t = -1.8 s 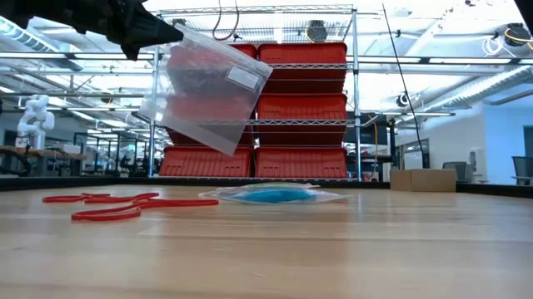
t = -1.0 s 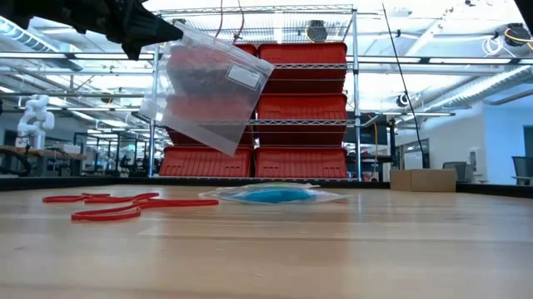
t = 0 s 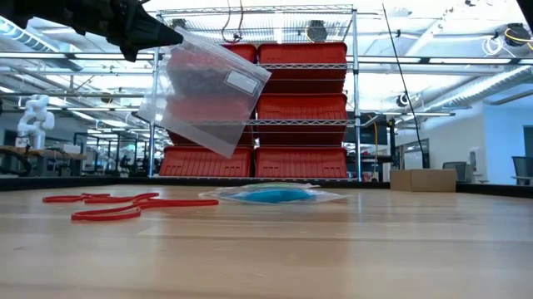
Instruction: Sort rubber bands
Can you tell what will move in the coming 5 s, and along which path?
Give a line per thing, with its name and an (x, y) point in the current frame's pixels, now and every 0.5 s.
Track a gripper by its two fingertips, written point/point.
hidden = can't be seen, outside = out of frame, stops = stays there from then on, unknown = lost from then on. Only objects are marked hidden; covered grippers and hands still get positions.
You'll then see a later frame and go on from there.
clear zip bag with white label: (204, 91) (205, 88) (206, 86) (207, 84) (208, 83) (208, 81) (200, 83) (200, 83) (196, 80) (202, 84) (208, 86)
red rubber band: (232, 17) (231, 17) (230, 18) (226, 25) (220, 34) (215, 42) (212, 50) (204, 67) (200, 74) (210, 87) (218, 96)
robot's left gripper: (182, 41)/(182, 41) (182, 39)/(182, 39) (183, 36)/(183, 36) (184, 32)/(184, 32) (184, 31)/(184, 31) (184, 29)/(184, 29) (184, 29)/(184, 29) (184, 29)/(184, 29) (185, 34)/(185, 34) stops
robot's right gripper: outside outside outside outside (229, 12)/(229, 12) (221, 29)/(221, 29) (217, 40)/(217, 40) (202, 51)/(203, 52) (200, 18)/(204, 26) outside (274, 8)/(274, 14)

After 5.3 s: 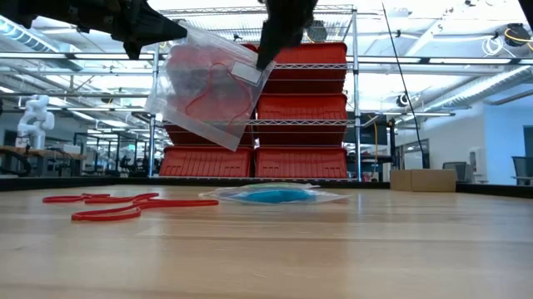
clear zip bag with white label: (208, 85) (209, 84) (211, 82) (213, 77) (215, 71) (217, 68) (221, 73) (212, 79) (202, 86) stops
red rubber band: (218, 96) (219, 95) (220, 92) (222, 89) (223, 86) (225, 85) (223, 93) (214, 104) (206, 115) hidden (204, 115)
red rubber band: (140, 208) (140, 208) (140, 208) (140, 208) (140, 208) (140, 208) (140, 208) (140, 208) (140, 208) (141, 208) (155, 207)
robot's left gripper: (186, 34)/(186, 34) (186, 33)/(186, 33) (186, 32)/(186, 32) (189, 31)/(189, 31) (194, 26)/(194, 26) (201, 24)/(201, 24) (198, 20)/(198, 20) (188, 26)/(188, 26) (177, 36)/(177, 36) stops
robot's right gripper: (260, 61)/(259, 67) (283, 82)/(283, 90) (296, 103)/(298, 112) (269, 55)/(274, 64) (266, 41)/(266, 41) (255, 25)/(255, 26) (259, 39)/(260, 42) (260, 42)/(259, 56) (192, 141)/(191, 145) (163, 208)/(162, 205) (175, 198)/(175, 198)

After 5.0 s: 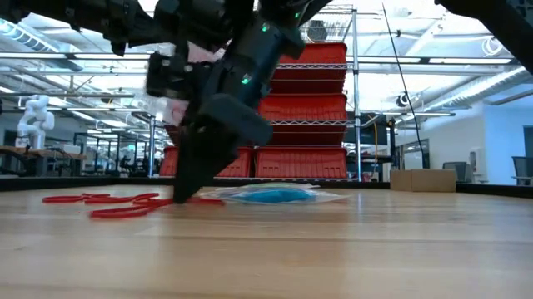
red rubber band: (155, 207) (186, 101) (213, 20) (222, 34) (234, 31) (231, 32) (224, 38) (217, 45) (211, 63) (210, 86) (210, 102)
robot's left gripper: (177, 37)/(177, 37) (179, 42)/(179, 42) (180, 41)/(180, 41) (180, 41)/(180, 41) (180, 41)/(180, 41) (180, 40)/(180, 40) (180, 39)/(180, 39) (181, 35)/(181, 35) (185, 35)/(185, 35) (188, 34)/(188, 34) (185, 42)/(185, 42)
robot's right gripper: (175, 198)/(175, 198) (186, 57)/(186, 57) (218, 11)/(218, 11) (230, 19)/(230, 19) (235, 19)/(235, 19) (233, 13)/(233, 13) (223, 25)/(223, 25) (219, 31)/(219, 31) (210, 51)/(210, 51) (209, 26)/(213, 29) outside/(257, 6)

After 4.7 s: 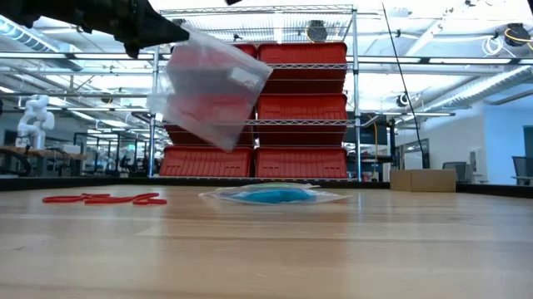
clear zip bag with white label: (209, 86) (206, 88) (203, 90) stops
red rubber band: (212, 113) (209, 115) (207, 116) hidden hidden (206, 121) stops
red rubber band: (211, 96) (209, 106) (208, 113) hidden hidden (208, 114) stops
red rubber band: (129, 199) (129, 199) (129, 199) (129, 199) (132, 188) (138, 159) (182, 75) (229, 38) (235, 41) (224, 52) (212, 59)
robot's left gripper: (188, 36)/(188, 36) (185, 43)/(185, 43) stops
robot's right gripper: outside/(225, 3) (261, 34)/(261, 44) (179, 119)/(188, 129) (140, 183)/(157, 182) (145, 197)/(152, 197) (154, 151)/(154, 151) (193, 47)/(193, 47) (232, 15)/(232, 15) (233, 24)/(233, 24) (224, 39)/(224, 39) (216, 41)/(216, 41)

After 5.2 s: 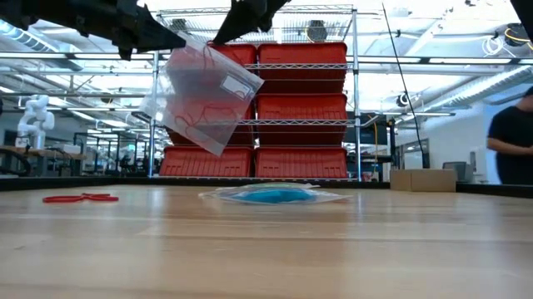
clear zip bag with white label: (202, 94) (201, 93) (198, 92) (203, 94) (203, 94) (203, 93) (222, 65) (213, 76) (205, 87) (197, 98) (178, 102)
red rubber band: (205, 122) (202, 121) (196, 120) (205, 122) (207, 122) (207, 122) (236, 86) (223, 97) (211, 109) (198, 121) (186, 127)
red rubber band: (208, 115) (207, 114) (201, 113) (209, 115) (210, 115) (212, 115) (237, 73) (225, 87) (213, 101) (202, 115) (189, 119)
red rubber band: (208, 61) (202, 76) (200, 80) (209, 85) (211, 85) (217, 86) (240, 56) (228, 74) (216, 91) (204, 108) (192, 113)
robot's left gripper: (185, 44)/(185, 44) (186, 41)/(186, 41) (186, 42)/(186, 42) (186, 43)/(186, 43) (186, 42)/(186, 42) (186, 42)/(186, 42) (191, 34)/(191, 34) (196, 42)/(196, 42) (193, 44)/(193, 44) (182, 49)/(182, 49) (166, 54)/(166, 54)
robot's right gripper: (215, 43)/(215, 43) (204, 58)/(205, 58) (201, 16)/(207, 21) (269, 30)/(270, 39) (257, 70)/(263, 77) (249, 88)/(249, 88) (252, 41)/(252, 41) (260, 58)/(260, 58) (275, 48)/(277, 52) (216, 69)/(223, 82) (108, 136)/(135, 146)

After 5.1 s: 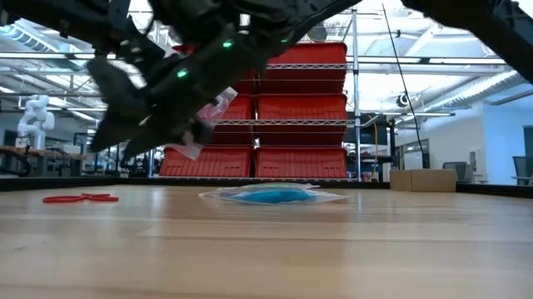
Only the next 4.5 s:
clear zip bag with white label: (175, 103) (175, 104) (175, 104) (175, 104) (175, 104) (181, 99) (185, 95) stops
red rubber band: (187, 120) (187, 120) hidden hidden (186, 120) (188, 117) (190, 114) (191, 112) (187, 112) (179, 111)
red rubber band: (190, 114) (190, 115) hidden hidden (189, 114) (190, 112) (192, 109) (192, 107) (189, 107) (182, 106)
red rubber band: (81, 198) (81, 198) (84, 197) (97, 177) (130, 110) (189, 38) (203, 42) (193, 60) (187, 70) (181, 77)
robot's left gripper: (166, 54)/(166, 54) (166, 55)/(166, 55) (166, 55)/(166, 55) (166, 55)/(166, 55) (166, 55)/(166, 55) (169, 51)/(169, 51) (171, 46)/(171, 46) stops
robot's right gripper: (94, 145)/(124, 152) (75, 179)/(109, 180) (76, 198)/(106, 197) (102, 206)/(103, 205) (141, 113)/(141, 113) (207, 17)/(207, 17) (213, 39)/(213, 39) (203, 43)/(203, 43) (199, 62)/(199, 62) (187, 57)/(191, 57)

